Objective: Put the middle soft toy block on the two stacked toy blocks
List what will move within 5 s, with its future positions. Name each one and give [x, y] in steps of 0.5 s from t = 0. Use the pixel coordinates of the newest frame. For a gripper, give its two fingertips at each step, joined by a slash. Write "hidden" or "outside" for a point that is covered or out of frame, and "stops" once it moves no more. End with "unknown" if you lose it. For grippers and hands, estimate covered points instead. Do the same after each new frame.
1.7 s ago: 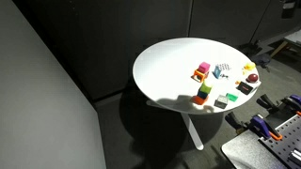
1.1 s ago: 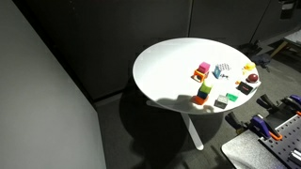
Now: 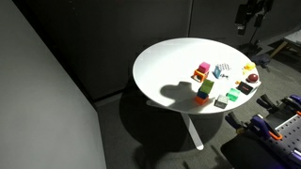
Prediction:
gripper: [258, 27]/[243, 35] [245, 29]/[231, 36] [245, 33]/[230, 40] [246, 39]/[229, 44] [239, 43]/[223, 45] [239, 44]/[223, 45] [239, 44]/[223, 46] [241, 44]/[225, 46] [236, 48]/[221, 50] [233, 54]/[219, 55] [232, 58]/[218, 60]

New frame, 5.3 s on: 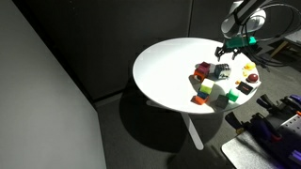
patterned soft toy block: [222, 71] [222, 71] [222, 71] [222, 71] [223, 70] [223, 68] [223, 66] [222, 57] [219, 51] [214, 49] [212, 51]
gripper: [232, 60]/[219, 61] [233, 62]/[220, 64] [232, 64]/[219, 66] [230, 65]/[218, 67] [229, 66]/[217, 68] [228, 67]/[219, 69] [226, 63]/[222, 64] [225, 54]/[222, 54] [221, 47]/[218, 48] [215, 45]/[213, 46] [214, 46]/[212, 47]

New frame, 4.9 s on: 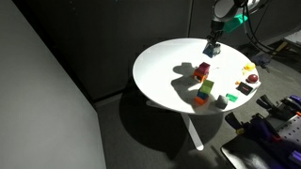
patterned soft toy block: [212, 50] [211, 53] [210, 56] [208, 58] [208, 59] stops
gripper: [214, 46]/[212, 47] [213, 49]/[211, 50] [211, 52]/[209, 53] [210, 53]/[208, 54] [210, 55]/[208, 56] [210, 56]/[209, 57] [210, 56]/[208, 58] [214, 53]/[207, 59] [218, 51]/[208, 57] [217, 52]/[206, 57] [211, 52]/[200, 56]

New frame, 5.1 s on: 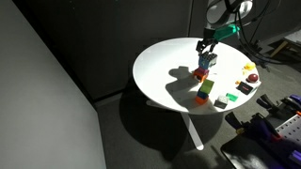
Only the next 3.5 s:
gripper: [211, 51]/[200, 56] [212, 46]/[202, 51] [219, 40]/[207, 45] [227, 38]/[215, 43] [236, 35]/[223, 41] [244, 32]/[230, 38] [249, 29]/[235, 35] [251, 27]/[237, 33]

